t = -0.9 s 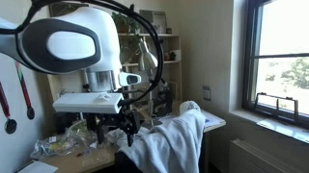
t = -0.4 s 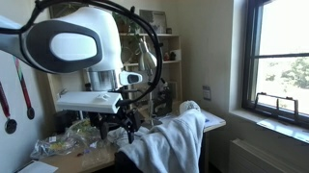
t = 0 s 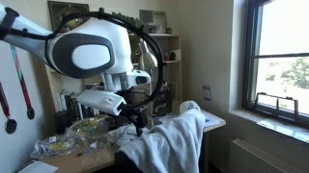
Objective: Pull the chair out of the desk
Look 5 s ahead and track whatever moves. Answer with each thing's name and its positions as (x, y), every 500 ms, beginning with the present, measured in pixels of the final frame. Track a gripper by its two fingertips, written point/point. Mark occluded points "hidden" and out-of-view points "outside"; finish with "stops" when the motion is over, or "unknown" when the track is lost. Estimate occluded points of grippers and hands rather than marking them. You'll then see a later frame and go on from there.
black chair draped with grey sweatshirt: (167, 148) (167, 148) (167, 148) (167, 148) (171, 149) (181, 152) (203, 155) (224, 158) (233, 156) (235, 153) (234, 152)
gripper: (140, 134)/(120, 127) (153, 134)/(138, 127) (161, 139)/(147, 133) (168, 151)/(154, 143) (173, 156)/(159, 147) (185, 160)/(171, 149) outside/(186, 158) outside outside outside outside/(221, 163)

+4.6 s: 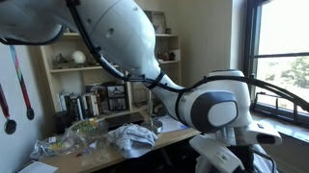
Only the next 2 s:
gripper: outside (243, 166)/(216, 154) (200, 123)/(181, 120) (173, 109)/(156, 107) (169, 108)/(152, 106)

